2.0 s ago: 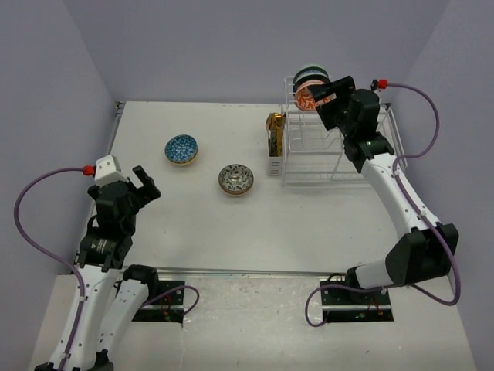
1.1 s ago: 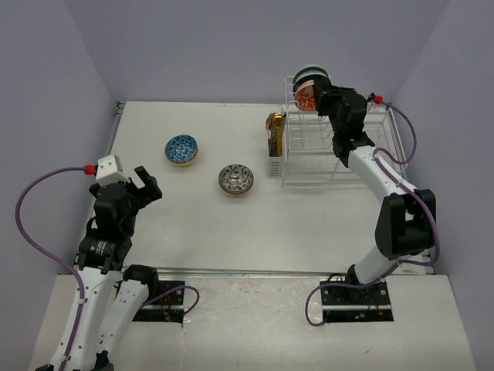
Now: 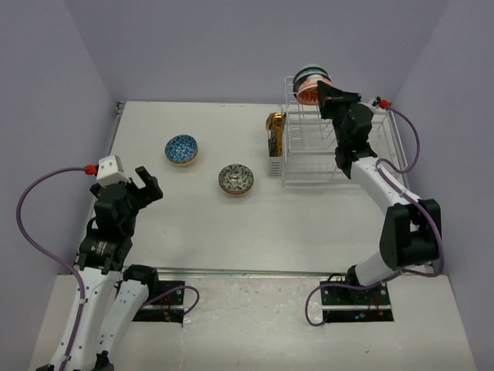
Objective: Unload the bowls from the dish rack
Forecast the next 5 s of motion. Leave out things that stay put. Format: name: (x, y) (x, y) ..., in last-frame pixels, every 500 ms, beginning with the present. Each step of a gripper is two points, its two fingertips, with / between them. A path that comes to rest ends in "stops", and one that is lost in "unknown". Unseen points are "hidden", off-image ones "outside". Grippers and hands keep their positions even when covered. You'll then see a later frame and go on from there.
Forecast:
orange patterned bowl: (314, 90) (306, 96) (298, 103) (265, 136) (246, 165) (235, 174) (231, 173) (190, 150) (170, 128) (184, 135) (184, 144)
robot's left gripper: (125, 189)/(154, 178) (126, 189)/(154, 178) (123, 170)/(153, 160) (188, 125)/(214, 128) (199, 161)/(224, 161) (212, 174)/(226, 173) (218, 174)/(218, 174) (174, 154)/(175, 154) (160, 135)/(160, 134) (173, 142)/(173, 142) (173, 150)/(174, 150)
robot's right gripper: (320, 82)/(319, 83) (324, 76)/(323, 76) (303, 96)/(303, 96) (242, 179)/(243, 179) (234, 193)/(234, 192) (226, 193)/(226, 192) (221, 193)/(222, 191) (230, 192)/(248, 164) (261, 200)/(285, 176) (262, 203)/(285, 179) (262, 205)/(286, 181)

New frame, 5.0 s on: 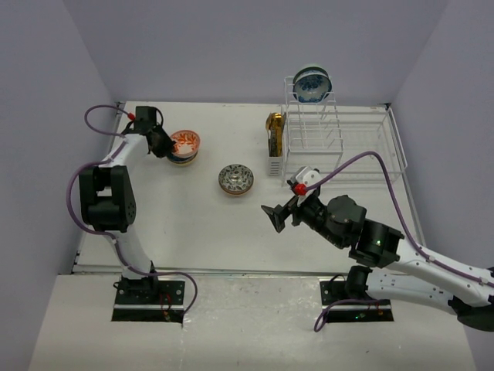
robot's left gripper: (173, 150)/(174, 150) (169, 150)/(170, 149) (168, 147)/(170, 145) (168, 146)/(171, 144) (165, 146)/(169, 143) (135, 143)/(158, 130) (133, 182)/(160, 173) (137, 184)/(164, 177) (144, 185)/(171, 179) stops
robot's right gripper: (262, 205)/(286, 181) (261, 205)/(285, 182) (261, 206)/(284, 182) (261, 206)/(284, 182) (260, 206)/(283, 183) (282, 148)/(309, 145) (317, 89)/(324, 113) (313, 69)/(312, 88) (314, 65)/(313, 74) (313, 70)/(312, 71) (312, 71)/(312, 71)

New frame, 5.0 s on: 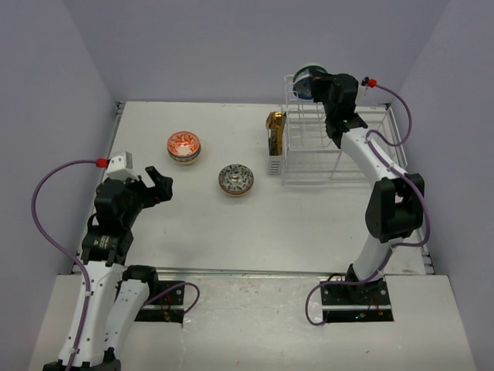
blue floral bowl: (312, 85) (316, 78) (312, 70) (293, 68) hidden (235, 175) stops
robot's left gripper: (144, 185)/(170, 179) (143, 185)/(170, 179) (143, 185)/(169, 179) (138, 185)/(165, 178) (120, 193)/(147, 179) stops
robot's right gripper: (312, 71)/(312, 71) (319, 64)/(319, 64) (320, 55)/(320, 55) (265, 72)/(266, 72) (228, 160)/(229, 159) (234, 191)/(234, 191) (233, 189)/(233, 189) (232, 190)/(234, 186) (233, 191)/(236, 183) (231, 187)/(232, 185) (231, 188)/(231, 186)

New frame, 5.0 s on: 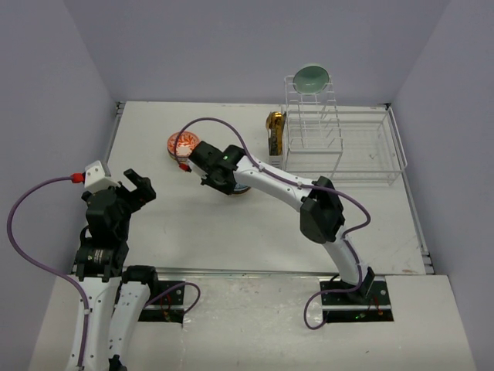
pale green bowl: (311, 79) (311, 79) (311, 79) hidden (311, 79) (311, 79) (311, 79) (310, 77) (312, 77) (316, 68) (313, 46)
robot's right gripper: (231, 188)/(231, 186) (230, 190)/(231, 189) (229, 191)/(232, 184) (255, 107)/(271, 102) (308, 74)/(320, 92) (309, 65)/(309, 85) (311, 62)/(310, 72) (311, 64)/(311, 64) (312, 63)/(312, 64) (316, 53)/(316, 54) (302, 38)/(303, 38)

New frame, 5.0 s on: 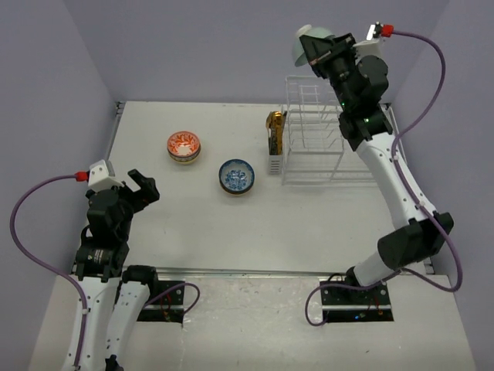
pale green bowl: (313, 46) (246, 96) hidden hidden (234, 171) (235, 174) stops
robot's left gripper: (125, 191)/(152, 179) (115, 192)/(142, 177) stops
robot's right gripper: (302, 38)/(302, 38) (230, 109)/(230, 109) (225, 168)/(225, 168) (231, 181)/(231, 180) (233, 185)/(233, 184) (232, 189)/(234, 182) (234, 194)/(236, 185) (232, 191)/(235, 185) (231, 187)/(231, 186) (230, 188)/(230, 187) (228, 194)/(242, 170)

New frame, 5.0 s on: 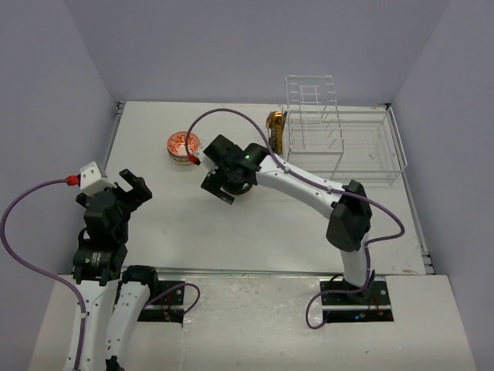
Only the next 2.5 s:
robot's left gripper: (113, 193)/(141, 178) (112, 194)/(141, 179) (116, 190)/(146, 178) (101, 191)/(135, 180) (93, 193)/(128, 183) (99, 192)/(133, 183)
robot's right gripper: (227, 196)/(241, 171) (257, 178)/(283, 159) (324, 173)/(357, 172) (356, 184)/(388, 191) (354, 189)/(386, 197) (356, 187)/(388, 196)

